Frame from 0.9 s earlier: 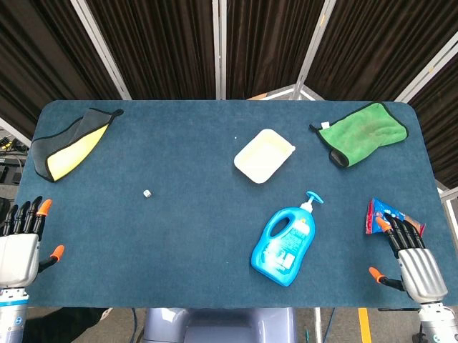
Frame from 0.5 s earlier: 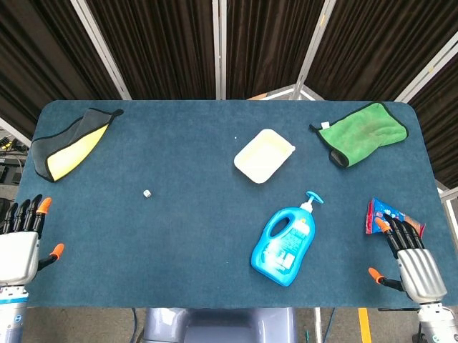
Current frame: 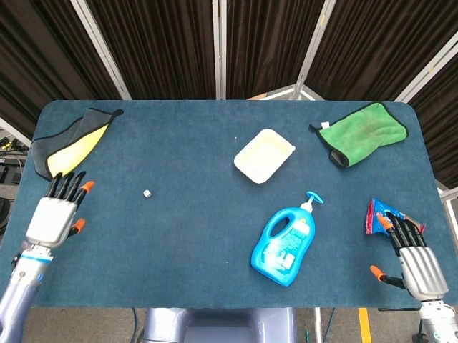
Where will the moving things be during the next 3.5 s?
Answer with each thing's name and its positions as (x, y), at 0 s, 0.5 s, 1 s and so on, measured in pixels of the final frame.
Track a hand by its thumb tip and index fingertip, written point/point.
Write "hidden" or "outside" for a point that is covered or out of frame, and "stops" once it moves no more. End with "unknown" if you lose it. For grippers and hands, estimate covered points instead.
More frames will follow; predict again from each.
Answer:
small white die: (147, 194) (147, 194) (147, 194) (147, 194) (147, 194) (159, 193) (184, 197) (203, 198)
left robot hand: (83, 220)/(92, 182) (122, 201)/(137, 177) (139, 200)/(152, 180) (147, 197)/(157, 184) (148, 196)/(155, 187) (157, 196)/(167, 186) (182, 200)/(193, 186) (167, 199)/(184, 175)
right robot hand: (372, 267)/(378, 214) (377, 262)/(386, 211) (379, 260)/(390, 209) (380, 259)/(391, 209) (380, 258)/(391, 209) (379, 259)/(390, 209) (380, 260)/(392, 210) (380, 262)/(392, 212)

